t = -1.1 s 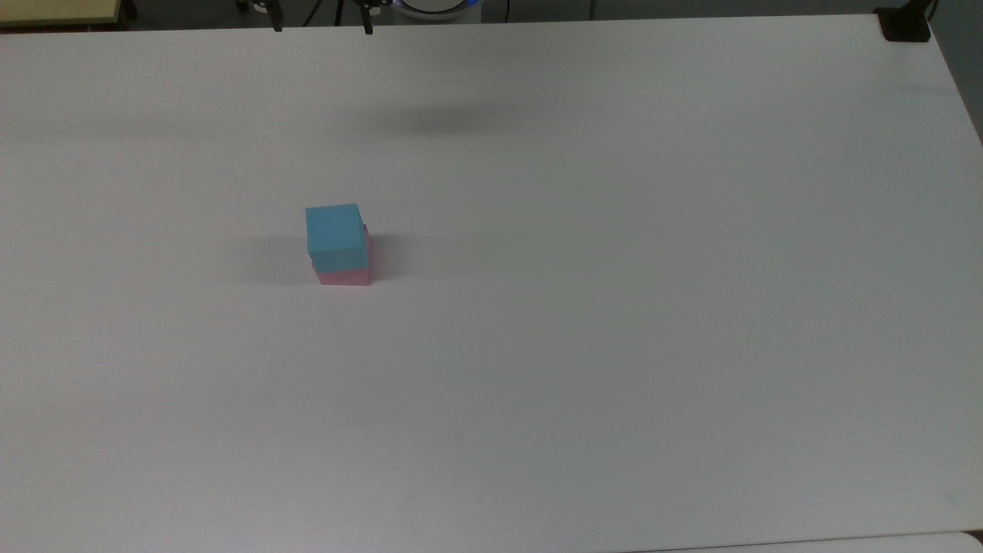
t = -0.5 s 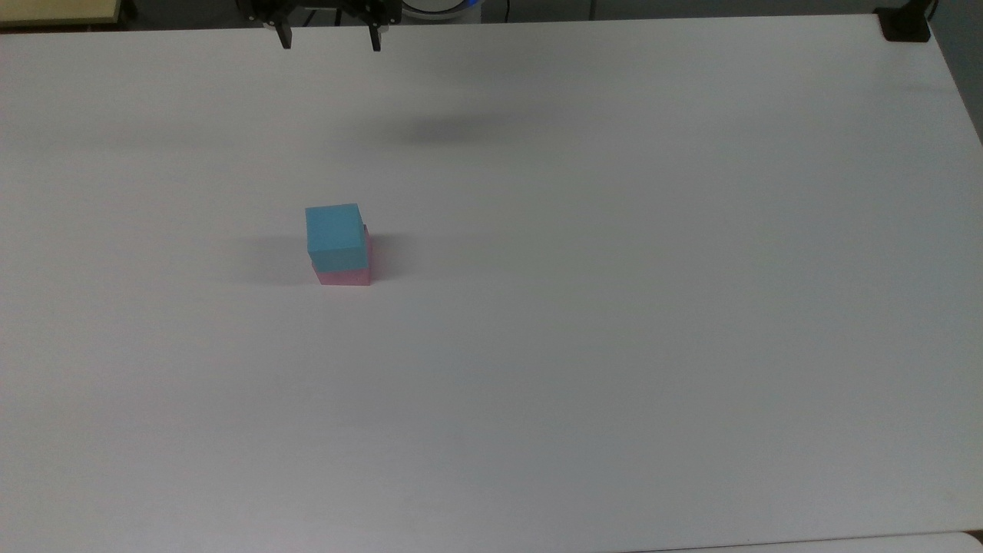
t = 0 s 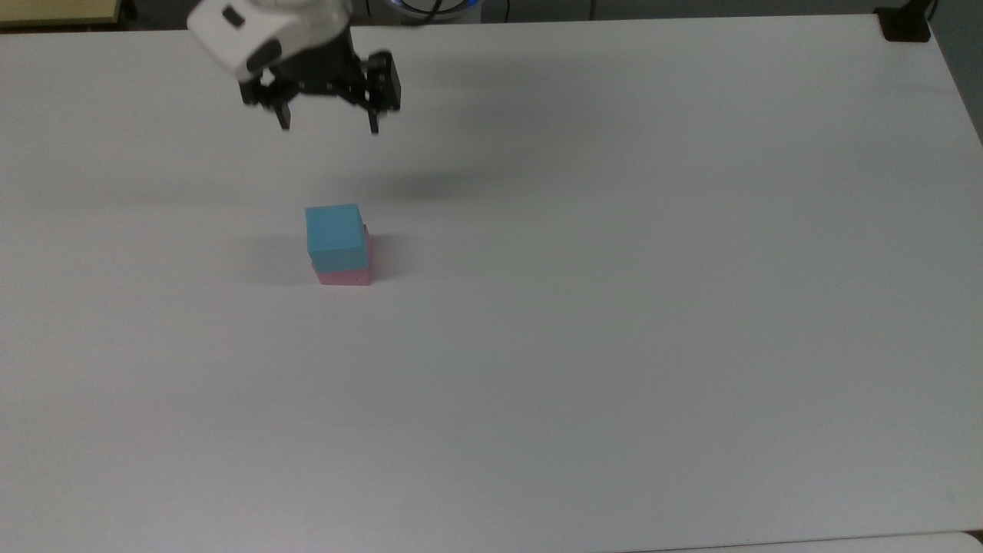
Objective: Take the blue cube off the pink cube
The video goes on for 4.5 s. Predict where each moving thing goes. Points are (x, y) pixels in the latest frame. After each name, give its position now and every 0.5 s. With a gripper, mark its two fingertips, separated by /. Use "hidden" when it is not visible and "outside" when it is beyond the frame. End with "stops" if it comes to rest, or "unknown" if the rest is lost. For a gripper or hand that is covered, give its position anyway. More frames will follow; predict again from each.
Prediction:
blue cube: (336, 238) (337, 238) (342, 240) (340, 238) (297, 200) (182, 189) (147, 239) (144, 249) stops
gripper: (288, 122)/(368, 124) (299, 225)/(374, 226) (311, 235)/(368, 233) (316, 236)/(360, 234) (275, 198)/(320, 196) (157, 180)/(202, 179) (123, 236)/(166, 237) (109, 250)/(175, 256) (116, 203)/(192, 216) (251, 52)/(336, 58)

